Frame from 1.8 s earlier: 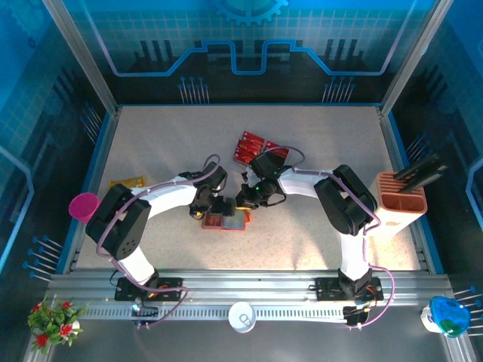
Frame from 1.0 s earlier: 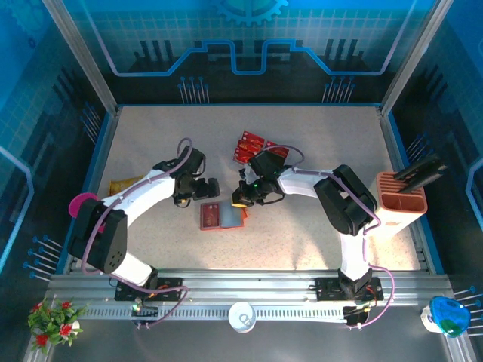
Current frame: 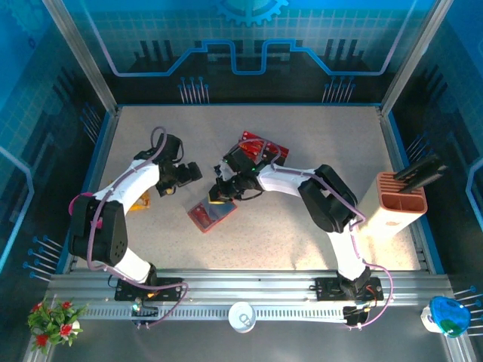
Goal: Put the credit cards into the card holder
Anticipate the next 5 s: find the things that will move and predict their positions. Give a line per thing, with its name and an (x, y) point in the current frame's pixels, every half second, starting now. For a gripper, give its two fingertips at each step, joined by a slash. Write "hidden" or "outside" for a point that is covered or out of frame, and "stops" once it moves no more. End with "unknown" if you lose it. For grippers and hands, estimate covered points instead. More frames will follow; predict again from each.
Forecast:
red card holder with clear sleeves: (212, 212) (209, 211) (208, 211) (208, 214) (208, 213) (208, 213) (208, 214) (217, 216) (242, 215) (247, 215) (247, 215)
robot's left gripper: (172, 189)/(196, 178) (171, 189)/(194, 177) (170, 190)/(193, 179) (171, 189)/(194, 177) (175, 186)/(197, 175) (177, 187)/(199, 175) (179, 187)/(201, 175) (187, 189)/(209, 177) (195, 188)/(218, 177) (200, 186)/(223, 176) (203, 187)/(225, 176)
robot's right gripper: (210, 202)/(210, 202) (199, 207)/(207, 208) (195, 212)/(204, 213) (194, 217)/(204, 218) (215, 183)/(224, 185) (219, 188)/(229, 187) (226, 193)/(226, 193) (246, 205)/(246, 205) (273, 210)/(275, 210) (268, 166)/(278, 166) (269, 153)/(277, 149)

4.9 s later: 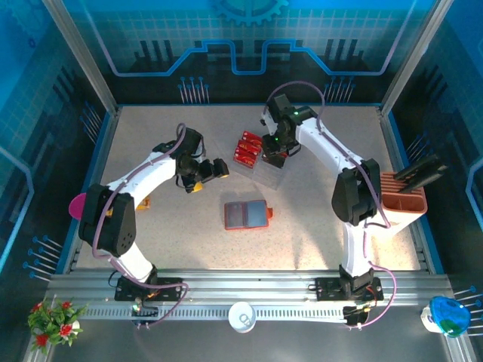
black credit card: (274, 159) (274, 159) (273, 160) (265, 171) (256, 184) (247, 197) (249, 202) (249, 204) (248, 206) stops
robot's left gripper: (203, 187)/(225, 176) (206, 189)/(228, 179) (207, 190)/(230, 179) (207, 190)/(230, 180) (209, 208)/(234, 207) (208, 214)/(234, 216) (204, 218)/(230, 221) stops
robot's right gripper: (268, 152)/(277, 149) (270, 155)/(276, 152) (273, 155)/(273, 155) (268, 150)/(269, 150) (266, 175)/(266, 175) (254, 196)/(255, 196) (256, 200)/(256, 200) (256, 202)/(256, 202) (255, 203)/(255, 203) (255, 202)/(255, 202) (254, 208)/(255, 208)

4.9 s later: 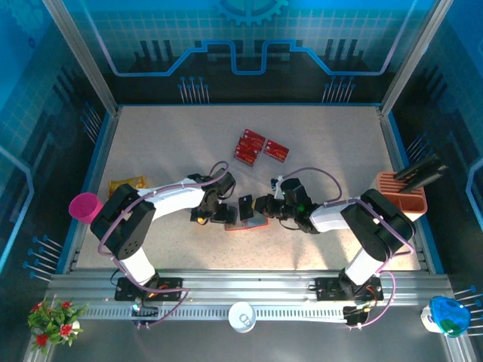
black credit card: (246, 207) (248, 211) (248, 209) (248, 210) (248, 212) (249, 211) (250, 204) (248, 189) (242, 170) (241, 166) (245, 168)
robot's left gripper: (203, 220)/(229, 222) (204, 219)/(229, 222) (204, 220)/(229, 222) (204, 220)/(229, 222) (204, 220)/(229, 222) (203, 219)/(229, 222) (207, 194)/(233, 191) (224, 183)/(246, 173) (231, 168)/(241, 157) (237, 160)/(240, 157) (239, 155)/(239, 155)
robot's right gripper: (254, 205)/(254, 205) (256, 210)/(257, 210) (256, 206)/(256, 207) (257, 208)/(257, 208) (256, 210)/(256, 210) (256, 210)/(257, 211) (257, 202)/(257, 202) (258, 188)/(258, 189) (252, 167)/(252, 167) (250, 164)/(250, 165) (248, 161)/(250, 166)

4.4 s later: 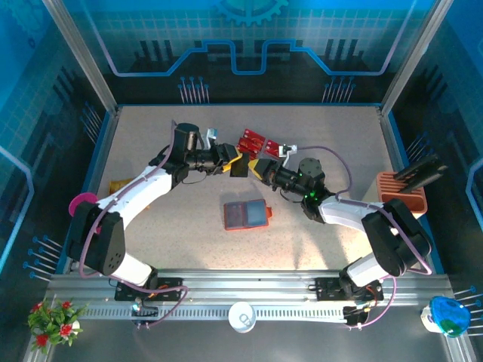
black credit card: (240, 165) (245, 168) (249, 171) (254, 173) (253, 197) (250, 204) (250, 203) (250, 203) (251, 202) (249, 205) (249, 206)
robot's left gripper: (236, 161)/(240, 156) (239, 156)/(239, 155) (239, 155)/(240, 155) (226, 175)/(241, 162) (212, 212)/(236, 209) (208, 219)/(233, 218) (206, 220)/(231, 221) (206, 220)/(231, 221) (203, 219)/(229, 220) (203, 214)/(228, 217) (201, 217)/(226, 221)
robot's right gripper: (250, 164)/(250, 165) (248, 162)/(250, 167) (247, 161)/(247, 163) (261, 171)/(261, 172) (259, 197)/(259, 197) (255, 200)/(255, 200) stops

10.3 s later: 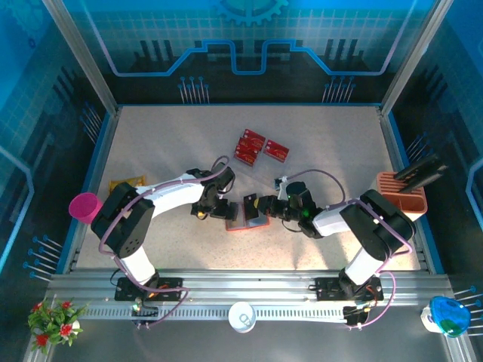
black credit card: (251, 207) (250, 204) (250, 202) (248, 204) (248, 211) (247, 214) (243, 214) (240, 215) (238, 216) stops
robot's left gripper: (205, 214)/(230, 218) (206, 214)/(231, 219) (206, 215)/(231, 220) (206, 215)/(231, 220) (206, 215)/(231, 220) (206, 215)/(231, 220) (206, 215)/(231, 220) (200, 211)/(226, 212) (195, 217)/(220, 218) stops
robot's right gripper: (256, 203)/(256, 203) (256, 200)/(257, 200) (254, 198)/(254, 198) (254, 201)/(254, 201) (253, 207)/(253, 207) (254, 211)/(254, 211) (246, 211)/(247, 211) (241, 208)/(249, 209) (245, 207)/(246, 207) (238, 215)/(239, 215) (236, 212)/(237, 212)

